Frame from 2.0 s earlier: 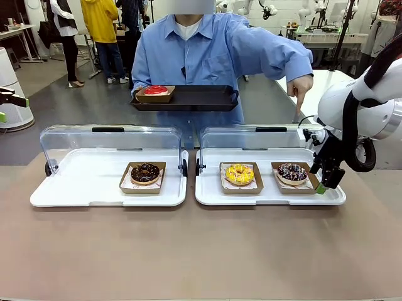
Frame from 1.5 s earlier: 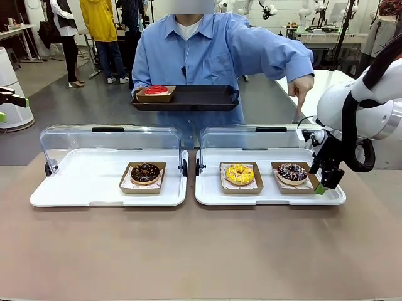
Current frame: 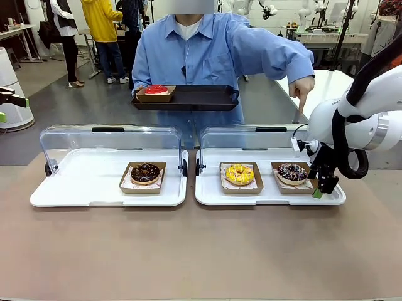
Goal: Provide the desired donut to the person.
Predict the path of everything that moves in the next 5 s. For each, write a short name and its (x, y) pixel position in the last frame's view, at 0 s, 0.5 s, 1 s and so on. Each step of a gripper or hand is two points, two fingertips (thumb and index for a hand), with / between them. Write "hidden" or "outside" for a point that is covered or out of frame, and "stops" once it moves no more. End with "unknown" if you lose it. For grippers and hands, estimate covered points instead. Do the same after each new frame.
white-drizzled chocolate donut in paper box: (295, 177) (295, 176) (295, 175) (293, 176) (300, 174) (308, 150) (307, 120) (306, 115) (306, 115) (306, 114) (292, 99)
black serving tray: (185, 98) (186, 99) (186, 100) (187, 101) (189, 101) (189, 100) (190, 101) (192, 109) (193, 113) stops
red-glazed donut in paper box: (156, 93) (156, 94) (156, 95) (157, 96) (159, 95) (159, 95) (158, 96) (157, 103) (157, 108) stops
hand on the left: (142, 88)/(137, 98) (142, 88)/(137, 98) (143, 89)/(137, 99) (144, 89)/(138, 100) (144, 88)/(139, 99) (144, 88)/(139, 99) (141, 88)/(136, 100) (138, 93)/(133, 107) (138, 97)/(132, 112) stops
hand on the right: (295, 96)/(300, 114) (289, 93)/(294, 107) (269, 92)/(271, 104) (239, 91)/(240, 104) (233, 91)/(238, 103) (234, 90)/(239, 103) (238, 88)/(242, 103) (244, 94)/(249, 111) (246, 97)/(252, 116) stops
robot's right gripper: (311, 188)/(313, 193) (311, 191)/(311, 191) (311, 191)/(311, 191) (307, 187)/(308, 187) (323, 186)/(323, 186) (334, 165)/(334, 166) (331, 125)/(331, 126) (329, 121)/(329, 121) (329, 121)/(329, 121) (329, 121)/(329, 121) (323, 115)/(324, 115)

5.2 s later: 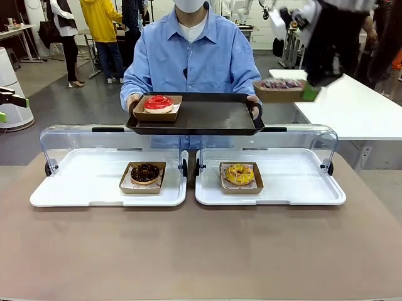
white-drizzled chocolate donut in paper box: (283, 90) (244, 90) (224, 95) (223, 106) (222, 109) (221, 110) (221, 109) (221, 108) (219, 106) (219, 103) (230, 97)
black serving tray: (195, 114) (194, 114) (195, 114) (195, 115) (195, 115) (194, 115) (194, 114) (193, 113) (191, 111) (192, 108) (205, 102)
red-glazed donut in paper box: (158, 108) (157, 108) (158, 108) (158, 108) (158, 109) (158, 109) (157, 108) (156, 107) (154, 106) (156, 102) (172, 98)
hand on the left: (139, 97)/(133, 112) (138, 97)/(132, 112) (138, 97)/(132, 112) (138, 98)/(132, 113) (138, 98)/(132, 114) (138, 98)/(132, 113) (137, 97)/(131, 112) (136, 97)/(130, 111) (135, 95)/(129, 110) (137, 92)/(131, 106) (154, 90)/(151, 103)
hand on the right: (247, 97)/(254, 117) (247, 98)/(253, 117) (248, 98)/(254, 117) (249, 98)/(254, 117) (249, 99)/(254, 118) (248, 99)/(254, 117) (247, 98)/(253, 116) (245, 96)/(251, 114) (242, 94)/(249, 111) (242, 91)/(248, 108) (248, 86)/(254, 101)
robot's right gripper: (306, 97)/(306, 98) (256, 92)/(256, 93) (239, 103)/(239, 104) (237, 113)/(237, 113) (236, 112)/(238, 120) (235, 104)/(240, 121) (235, 103)/(241, 121) (236, 98)/(241, 115) (265, 86)/(277, 102) (306, 104)/(322, 124) (310, 114)/(323, 135)

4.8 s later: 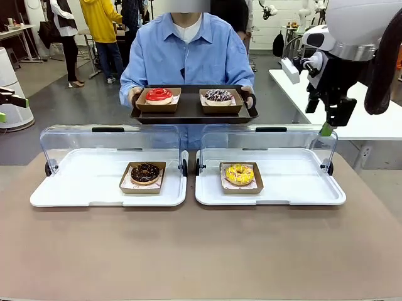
white-drizzled chocolate donut in paper box: (220, 100) (245, 93) (266, 86) (269, 82) (271, 79) (289, 79) (310, 86) (327, 93) (334, 98) stops
black serving tray: (193, 105) (223, 99) (249, 93) (264, 90) (273, 88) (293, 88) (316, 93) (332, 100) (338, 105) stops
red-glazed donut in paper box: (158, 99) (194, 96) (228, 93) (256, 93) (272, 93) (294, 93) (322, 99) (342, 106) (347, 112) stops
hand on the left: (141, 90)/(134, 103) (175, 90)/(176, 102) (209, 91)/(215, 102) (241, 93)/(247, 103) (266, 98)/(268, 103) (291, 98)/(291, 103) (321, 104)/(321, 110) (345, 112)/(346, 118) (354, 119)/(358, 124) (353, 119)/(357, 124) (348, 119)/(354, 125)
hand on the right: (242, 88)/(249, 106) (255, 82)/(262, 93) (264, 77)/(271, 81) (254, 75)/(260, 78) (250, 72)/(250, 78) (271, 73)/(268, 78) (291, 79)/(288, 85) (309, 86)/(305, 91) (317, 90)/(313, 95) stops
robot's right gripper: (310, 113)/(324, 135) (310, 112)/(323, 134) (310, 112)/(323, 134) (310, 112)/(323, 134) (302, 110)/(315, 131) (312, 96)/(320, 116) (332, 115)/(338, 133) (346, 115)/(359, 131) stops

